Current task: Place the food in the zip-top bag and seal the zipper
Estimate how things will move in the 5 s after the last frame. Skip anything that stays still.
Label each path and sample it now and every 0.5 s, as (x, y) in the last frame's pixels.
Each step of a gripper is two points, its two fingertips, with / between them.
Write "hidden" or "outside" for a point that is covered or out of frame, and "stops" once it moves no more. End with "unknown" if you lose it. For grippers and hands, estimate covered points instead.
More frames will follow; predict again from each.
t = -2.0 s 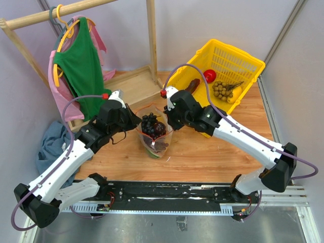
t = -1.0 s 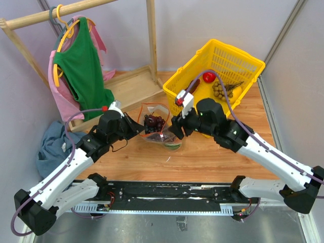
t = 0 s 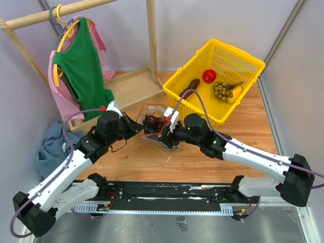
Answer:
clear zip-top bag with food: (158, 128) (158, 127) (157, 126) (158, 126) (158, 126) (158, 126) (157, 127) (152, 132) (149, 135) stops
robot's left gripper: (143, 126)/(143, 126) (143, 125)/(143, 125) (139, 117)/(143, 115) (142, 113)/(142, 113) (137, 114)/(137, 114) (137, 115)/(137, 115) (136, 116)/(136, 116) (130, 123)/(130, 123) (128, 118)/(136, 119) (151, 113)/(159, 125) (159, 120)/(163, 136)
robot's right gripper: (158, 138)/(163, 130) (161, 133)/(162, 132) (165, 132)/(165, 131) (166, 135)/(166, 134) (164, 145)/(172, 131) (166, 137)/(175, 124) (169, 133)/(172, 130) (167, 134)/(167, 133) stops

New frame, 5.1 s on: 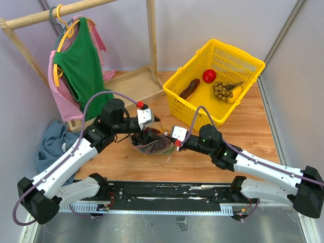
robot's left gripper: (160, 121)/(163, 138) (163, 123)/(164, 138) (161, 131)/(162, 136) (158, 125)/(160, 140) (161, 136)/(161, 136) (161, 136)/(161, 136) (161, 137)/(161, 137) (162, 125)/(163, 137) (165, 131)/(166, 134) (163, 134)/(163, 134) (163, 135)/(163, 135)

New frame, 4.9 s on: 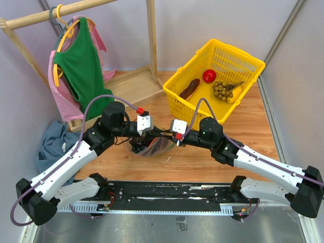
robot's right gripper: (162, 135)/(163, 132) (162, 134)/(162, 134) (161, 134)/(161, 134) (165, 131)/(166, 131) (164, 135)/(164, 130) (162, 136)/(162, 135) (167, 127)/(167, 127) (161, 136)/(161, 132) (161, 132)/(161, 131) (162, 133)/(163, 128) (159, 134)/(159, 132)

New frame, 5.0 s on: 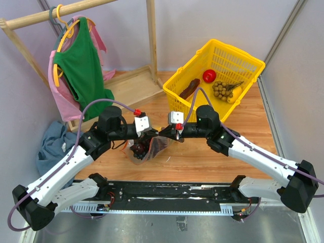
robot's right gripper: (159, 134)/(159, 133) (160, 131)/(160, 130) (163, 125)/(163, 125) (161, 135)/(162, 127) (157, 133)/(157, 133) (159, 129)/(159, 129) (160, 134)/(160, 129) (158, 134)/(158, 131) (158, 133)/(158, 132) (160, 128)/(160, 127) (160, 133)/(160, 128)

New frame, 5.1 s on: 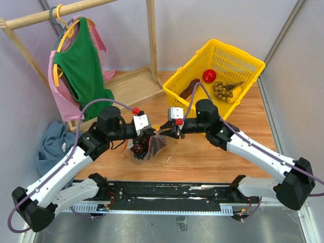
clear zip-top bag with food: (146, 143) (146, 142) (147, 140) stops
robot's left gripper: (156, 133)/(156, 133) (156, 133)/(156, 133) (155, 128)/(157, 134) (155, 123)/(158, 135) (158, 118)/(161, 130) (160, 127)/(160, 128) (159, 129)/(159, 129) (158, 129)/(158, 130) (157, 129)/(157, 130) (157, 129)/(157, 130) (157, 125)/(159, 131)
robot's right gripper: (159, 133)/(159, 129) (157, 133)/(157, 132) (157, 129)/(157, 129) (159, 128)/(159, 128) (161, 127)/(161, 127) (161, 126)/(162, 126) (160, 128)/(161, 125) (160, 127)/(160, 127) (162, 125)/(162, 124) (158, 130)/(158, 126) (158, 129)/(158, 129)

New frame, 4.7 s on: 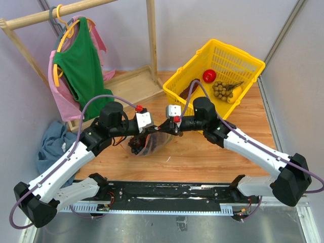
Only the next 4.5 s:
robot's left gripper: (157, 130)/(158, 130) (157, 125)/(159, 131) (156, 127)/(156, 127) (157, 129)/(157, 129) (157, 130)/(158, 130) (155, 125)/(156, 129) (156, 121)/(159, 129) (158, 126)/(158, 126) (157, 126)/(157, 127) (157, 128)/(157, 129)
robot's right gripper: (158, 130)/(158, 128) (158, 129)/(158, 129) (161, 124)/(161, 124) (159, 129)/(159, 124) (157, 129)/(157, 128) (158, 126)/(158, 126) (158, 126)/(158, 126) (159, 125)/(159, 125) (161, 123)/(161, 122) (159, 127)/(159, 124)

